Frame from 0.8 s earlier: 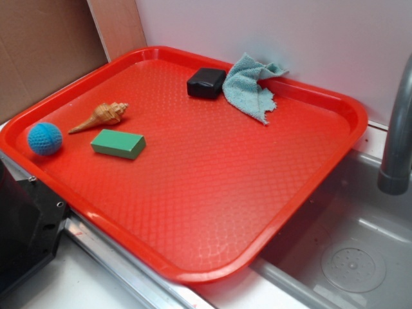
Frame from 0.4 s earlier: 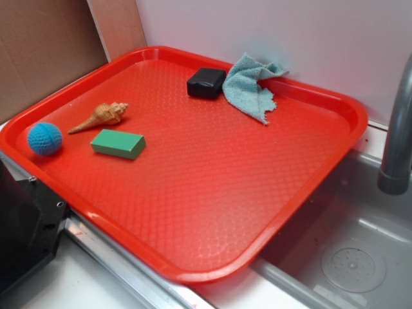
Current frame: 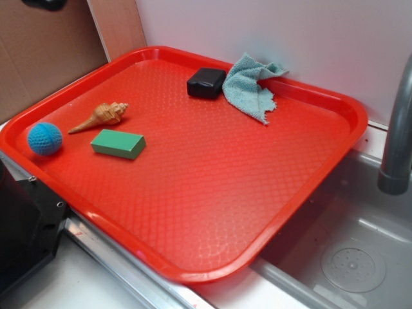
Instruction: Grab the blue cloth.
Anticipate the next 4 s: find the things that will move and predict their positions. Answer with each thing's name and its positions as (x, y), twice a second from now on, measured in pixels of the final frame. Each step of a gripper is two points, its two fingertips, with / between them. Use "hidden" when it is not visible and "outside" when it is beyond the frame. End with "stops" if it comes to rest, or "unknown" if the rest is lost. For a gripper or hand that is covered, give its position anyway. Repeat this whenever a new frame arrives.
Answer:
light blue cloth: (250, 87) (250, 87) (250, 87) (250, 87) (251, 88) (252, 91) (253, 94) (227, 80) (180, 69)
robot's right gripper: outside/(55, 6) (82, 18)/(123, 28) (136, 43)/(172, 56) (195, 55)/(227, 70) (228, 57)/(258, 73) (252, 80)/(272, 96) (259, 90)/(269, 97) (247, 82)/(256, 87) (190, 42)/(201, 44)

